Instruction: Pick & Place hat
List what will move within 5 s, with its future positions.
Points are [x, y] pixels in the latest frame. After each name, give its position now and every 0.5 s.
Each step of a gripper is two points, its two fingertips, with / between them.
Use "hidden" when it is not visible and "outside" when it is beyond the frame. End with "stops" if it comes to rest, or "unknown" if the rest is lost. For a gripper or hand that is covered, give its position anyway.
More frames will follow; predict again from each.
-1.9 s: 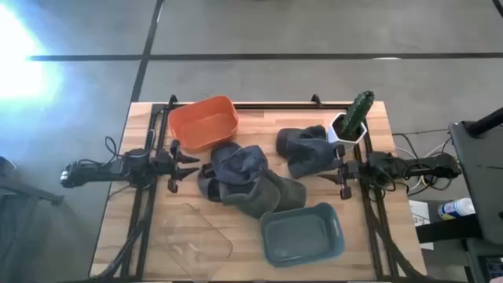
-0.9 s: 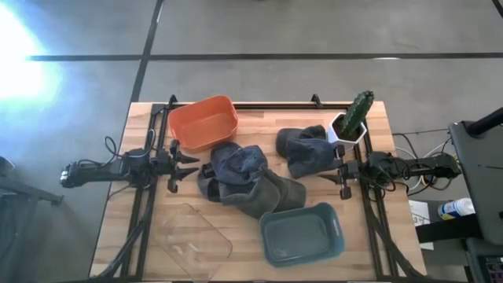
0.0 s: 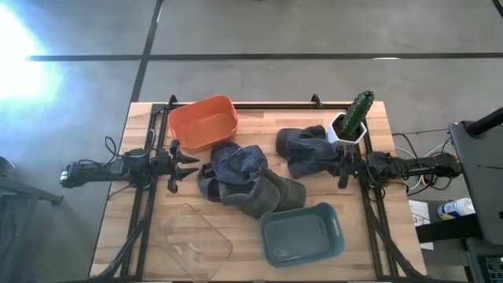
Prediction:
gray baseball cap: [272, 190] [272, 190] [272, 190] [272, 190] [271, 191] [265, 193] [250, 198] [237, 203] [237, 203] [236, 203] [232, 193]
gray baseball cap: [250, 194] [250, 194] [250, 194] [250, 194] [249, 194] [243, 197] [228, 201] [216, 203] [216, 203] [215, 204] [211, 199]
navy baseball cap: [239, 164] [239, 164] [239, 164] [239, 164] [239, 164] [235, 165] [224, 168] [216, 171] [216, 171] [215, 171] [211, 169]
navy baseball cap: [226, 186] [226, 186] [226, 186] [226, 186] [225, 186] [221, 187] [210, 191] [203, 192] [203, 192] [201, 192] [198, 189]
right gripper: [315, 161]/[316, 166] [310, 167]/[310, 171] [308, 176]/[309, 178] [307, 187]/[307, 189] [304, 192]/[306, 195] [291, 193]/[294, 196] [277, 199]/[280, 201] [268, 198]/[272, 199] [266, 200]/[269, 201] [263, 199]/[266, 201] [262, 189]/[264, 191]

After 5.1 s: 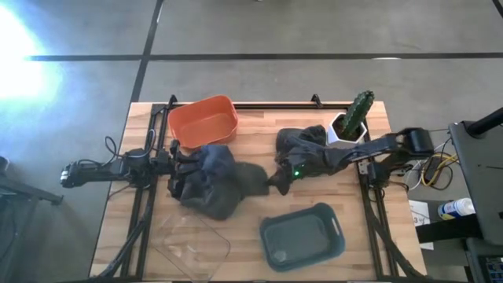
gray baseball cap: [232, 183] [277, 165] [299, 195] [303, 222] [305, 239] [302, 239] stops
gray baseball cap: [211, 195] [236, 191] [242, 205] stops
navy baseball cap: [210, 165] [215, 163] [227, 167] stops
navy baseball cap: [198, 187] [211, 188] [217, 191] stops
right gripper: [263, 183]/[265, 185] [303, 171]/[305, 173] [325, 189]/[327, 191] [324, 210]/[326, 212] [321, 223]/[327, 226] [316, 225]/[331, 230] [310, 221]/[328, 227] [292, 205]/[295, 204] [274, 207]/[277, 207] [266, 207]/[269, 206] [258, 206]/[262, 205]

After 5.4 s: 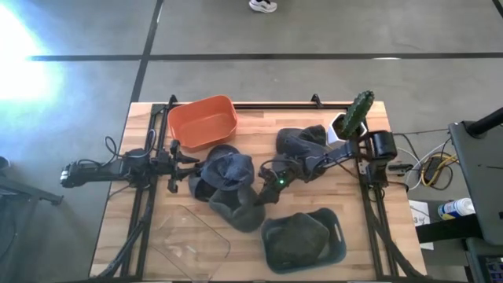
gray baseball cap: [298, 239] [298, 239] [298, 239] [298, 239] [298, 239] [298, 239] [298, 239] [325, 243] [343, 245] stops
gray baseball cap: [237, 207] [231, 211] [227, 214] [231, 215] [231, 215] [230, 214] [232, 210] [262, 195] [291, 185] [311, 187] [328, 195]
teal plastic bin: [303, 241] [303, 241] [303, 241] [303, 241] [303, 241] [303, 241] [303, 241] [328, 244] [344, 247] stops
right gripper: [252, 205]/[256, 204] [246, 212]/[250, 211] [246, 216]/[251, 214] [250, 217]/[255, 216] [249, 216]/[253, 216] [247, 215]/[250, 216] [248, 211]/[251, 212] [277, 198]/[279, 199] [308, 191]/[310, 191] [327, 192]/[329, 193] [343, 197]/[346, 198]

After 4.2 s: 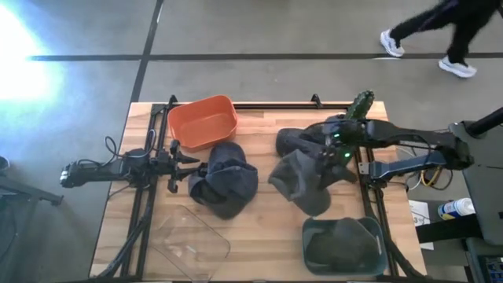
gray baseball cap: [300, 182] [318, 190] [335, 198] [344, 203] [340, 204] [329, 203] [321, 202] [317, 201] [325, 201] [335, 198] [329, 187]
right gripper: [317, 189]/[320, 189] [334, 194]/[336, 195] [350, 200]/[352, 200] [358, 203]/[360, 204] [354, 203]/[356, 204] [342, 202]/[345, 202] [334, 201]/[336, 202] [331, 200]/[333, 200] [339, 199]/[342, 200] [352, 197]/[354, 198] [349, 191]/[351, 193]

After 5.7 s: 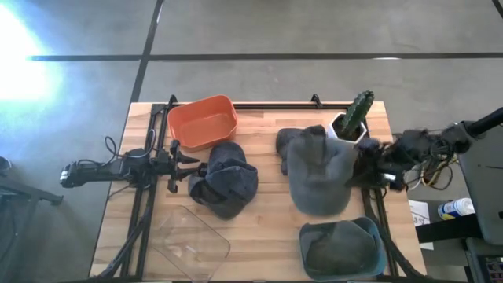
gray baseball cap: [341, 249] [341, 249] [342, 250] [343, 251] [342, 249] [329, 230] [314, 215] [312, 213] [312, 213] [312, 213] [319, 230]
gray baseball cap: [321, 172] [330, 218] [340, 237] [344, 244] [344, 245] [329, 224] [316, 212] [312, 210] [312, 203] [311, 200] [319, 220]
teal plastic bin: [342, 249] [342, 249] [345, 251] [346, 252] [344, 249] [332, 230] [316, 215] [314, 213] [314, 213] [314, 213] [322, 231]
right gripper: [344, 182]/[346, 185] [347, 227]/[349, 229] [352, 238]/[354, 239] [353, 244]/[355, 246] [351, 247]/[354, 249] [337, 231]/[340, 232] [322, 223]/[326, 225] [321, 220]/[329, 225] [302, 200]/[309, 203] [285, 183]/[292, 186] [290, 208]/[297, 209]

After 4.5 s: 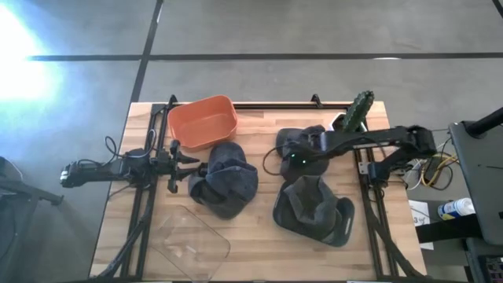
gray baseball cap: [312, 213] [319, 230] stops
gray baseball cap: [311, 200] [319, 220] stops
teal plastic bin: [314, 213] [322, 231] stops
right gripper: [285, 183]/[292, 186] [290, 208]/[297, 209] [285, 179]/[291, 182] [279, 170]/[285, 173] [276, 167]/[281, 169] [280, 163]/[284, 165] [278, 154]/[283, 153] [274, 142]/[279, 139] [274, 139]/[279, 136] [279, 141]/[284, 138] [278, 138]/[283, 135]

